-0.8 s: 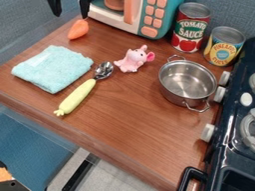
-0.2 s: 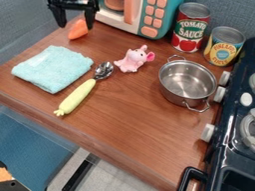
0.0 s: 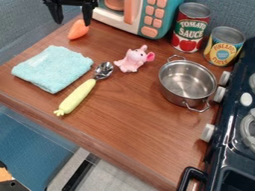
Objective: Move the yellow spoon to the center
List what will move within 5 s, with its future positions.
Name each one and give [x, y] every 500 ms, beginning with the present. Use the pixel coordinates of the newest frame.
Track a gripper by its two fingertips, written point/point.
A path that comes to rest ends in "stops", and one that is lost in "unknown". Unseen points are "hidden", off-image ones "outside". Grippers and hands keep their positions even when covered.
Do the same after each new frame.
spoon with yellow handle: [84, 89] [84, 89] [84, 89] [84, 89] [83, 89] [84, 93] [98, 88] [116, 81] [131, 75] [130, 67] [118, 56]
pink plush pig: [134, 59] [134, 59] [134, 59] [134, 59] [134, 59] [134, 59] [134, 59] [134, 59] [134, 59] [126, 56] [113, 50]
black robot gripper: [59, 23]/[87, 26] [68, 41]/[100, 43] [76, 75]/[109, 77] [64, 91]/[96, 98] [64, 96]/[88, 102] [71, 101]/[88, 106] [88, 96]/[105, 100] [106, 89]/[123, 92] [121, 83]/[136, 85] [120, 75]/[135, 76] [108, 64]/[123, 65]

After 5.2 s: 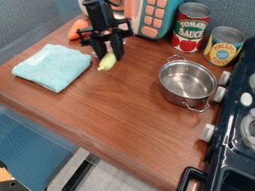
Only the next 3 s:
spoon with yellow handle: [113, 52] [94, 40] [84, 37] [94, 45] [111, 53] [128, 61] [139, 66]
pink plush pig: [108, 48] [92, 41] [88, 40] [90, 42] stops
black robot gripper: [104, 60]/[119, 60] [84, 48]/[99, 47] [75, 47]/[90, 45] [86, 54]/[101, 53] [103, 61]/[117, 61] [120, 68]/[134, 69] [131, 73]/[143, 74]

